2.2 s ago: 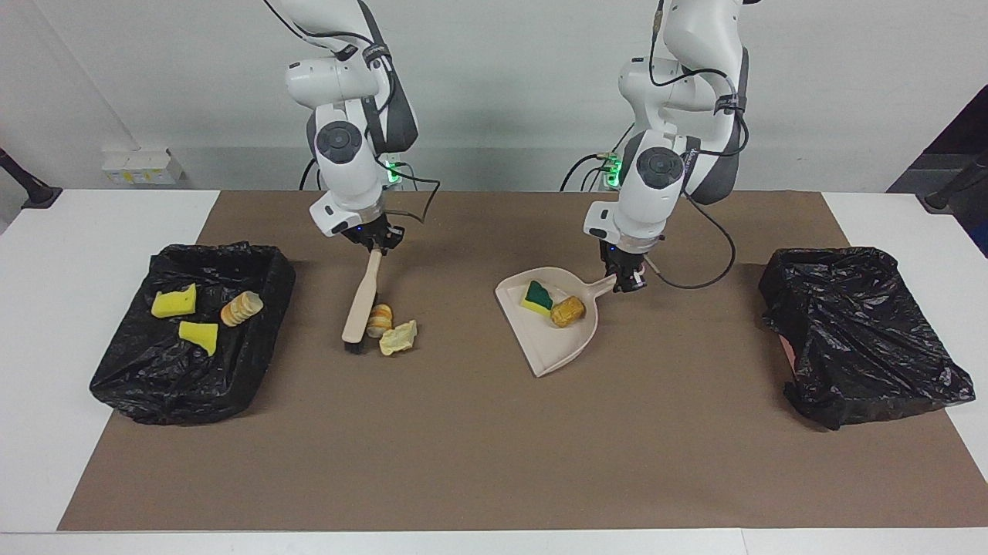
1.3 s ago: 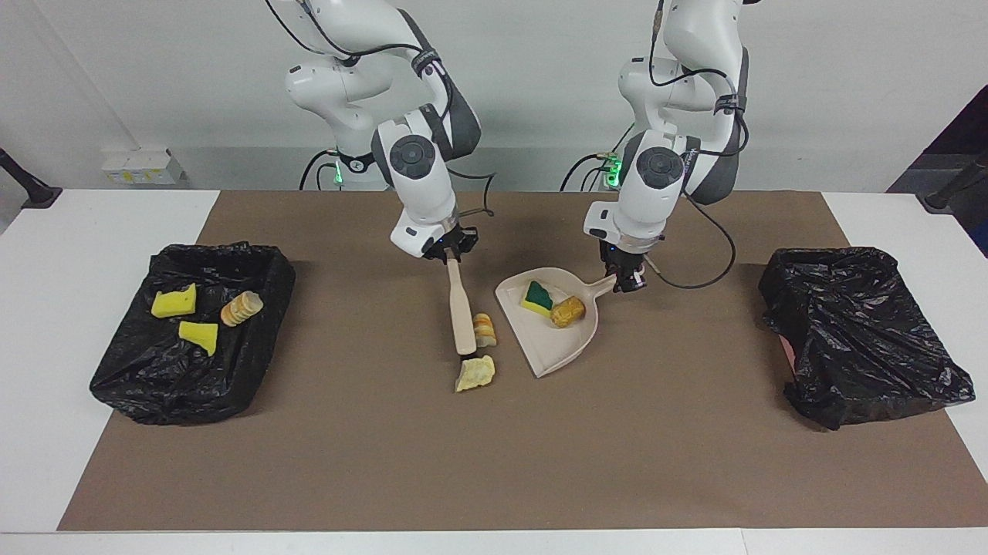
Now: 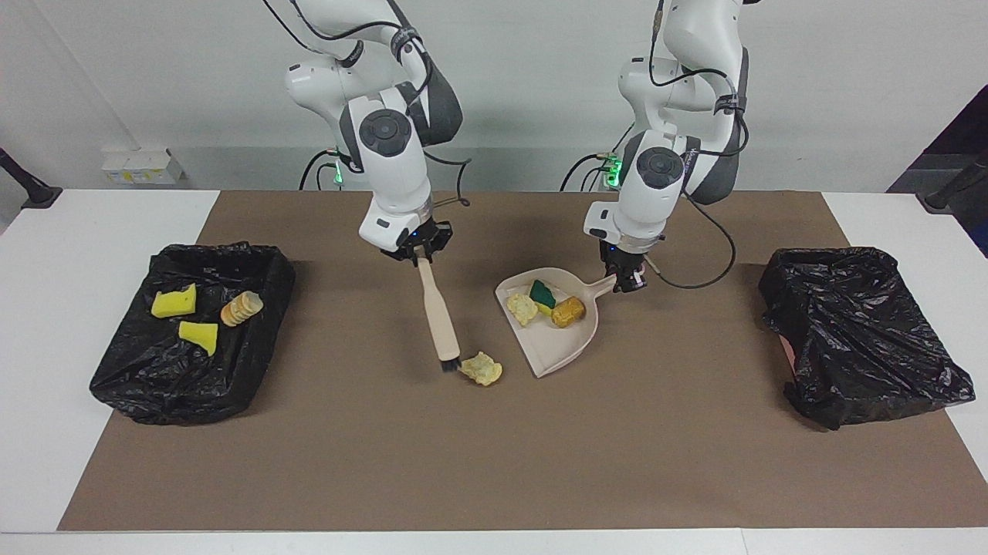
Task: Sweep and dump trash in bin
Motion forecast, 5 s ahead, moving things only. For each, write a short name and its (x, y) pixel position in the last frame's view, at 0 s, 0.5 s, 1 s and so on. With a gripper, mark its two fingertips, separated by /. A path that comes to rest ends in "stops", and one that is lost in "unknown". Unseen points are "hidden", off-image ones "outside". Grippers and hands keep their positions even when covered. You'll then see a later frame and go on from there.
beige hand brush: (437, 311) (491, 321) (518, 299) (490, 299) (488, 277) (523, 242) (532, 235) (528, 239) stops
beige dustpan: (550, 316) (550, 316) (550, 316) (551, 319) (572, 326) (672, 343) (771, 328) (827, 310) (905, 295) (912, 299) (921, 302)
green and yellow sponge: (540, 296) (541, 296) (550, 296) (549, 298) (568, 304) (655, 321) (744, 305) (798, 285) (881, 272) stops
golden brown bread roll: (568, 311) (568, 312) (570, 313) (571, 315) (592, 320) (688, 329) (782, 313) (837, 294) (922, 281) (927, 288) (914, 302)
striped croissant: (522, 308) (523, 308) (532, 301) (527, 306) (549, 313) (638, 333) (735, 323) (790, 302) (862, 289) (864, 295) (852, 306)
striped croissant: (480, 368) (527, 354) (558, 339) (548, 342) (577, 351) (689, 368) (790, 352) (844, 330) (916, 317) (911, 323) (891, 336)
robot's left gripper: (609, 280)/(617, 291) (609, 281)/(617, 291) (609, 281)/(617, 291) (609, 281)/(617, 291) (629, 286)/(639, 296) (703, 282)/(717, 290) (788, 259)/(804, 267) (882, 227)/(898, 234) (953, 226)/(971, 234) (986, 232)/outside outside
robot's right gripper: (406, 300)/(417, 296) (467, 276)/(477, 271) (476, 258)/(486, 252) (439, 252)/(450, 248) (474, 224)/(486, 223) (514, 199)/(525, 198) (522, 196)/(533, 196) (520, 201)/(530, 201) (515, 210)/(537, 210) (493, 209)/(534, 206) (438, 211)/(485, 204)

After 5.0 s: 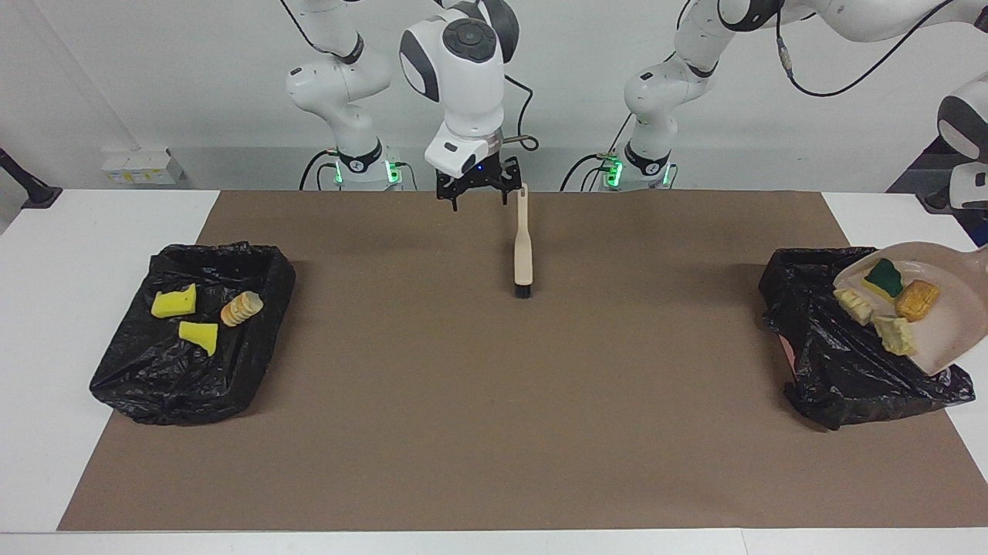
beige dustpan: (920, 302) (932, 305) (948, 308) (961, 321) (945, 344) (942, 338) (924, 337) (850, 345) (722, 350) (638, 371) (550, 380)
green and yellow sponge: (881, 279) (888, 289) (908, 294) (924, 310) (858, 359) (850, 369) (848, 373) hidden (848, 373) stops
golden brown bread roll: (917, 301) (870, 318) (875, 322) (889, 336) hidden (885, 336) hidden hidden (885, 336) stops
striped croissant: (854, 305) (822, 325) (824, 325) (824, 325) (824, 325) (824, 325) (824, 325) hidden (824, 325) stops
striped croissant: (894, 335) (851, 355) (851, 355) (851, 355) (851, 353) (852, 353) (852, 353) hidden (852, 353) stops
robot's left gripper: outside outside outside outside outside outside outside (872, 255)/(896, 262) (689, 264)/(707, 267) (599, 303)/(615, 304) (537, 309)/(551, 312)
robot's right gripper: (442, 211)/(488, 203) (335, 215)/(387, 203) (238, 212)/(292, 200) (222, 194)/(278, 188) (218, 195)/(273, 189) stops

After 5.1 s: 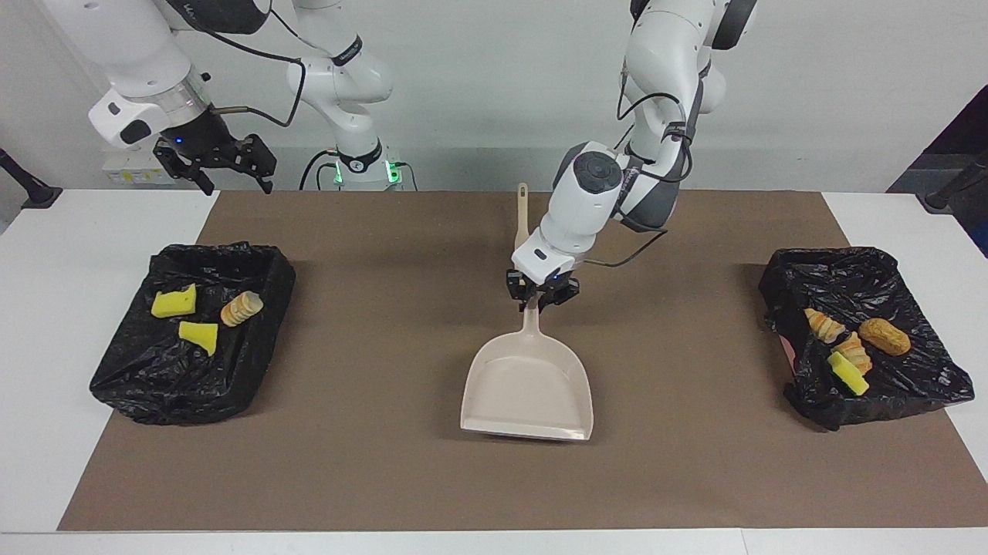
robot's left gripper: (523, 309)/(537, 311) (508, 310)/(522, 311) (529, 305)/(569, 305) (612, 294)/(656, 289) (705, 246)/(755, 245) (767, 204)/(820, 202) (764, 204)/(817, 202) (772, 188)/(825, 185) (778, 177)/(832, 173) stops

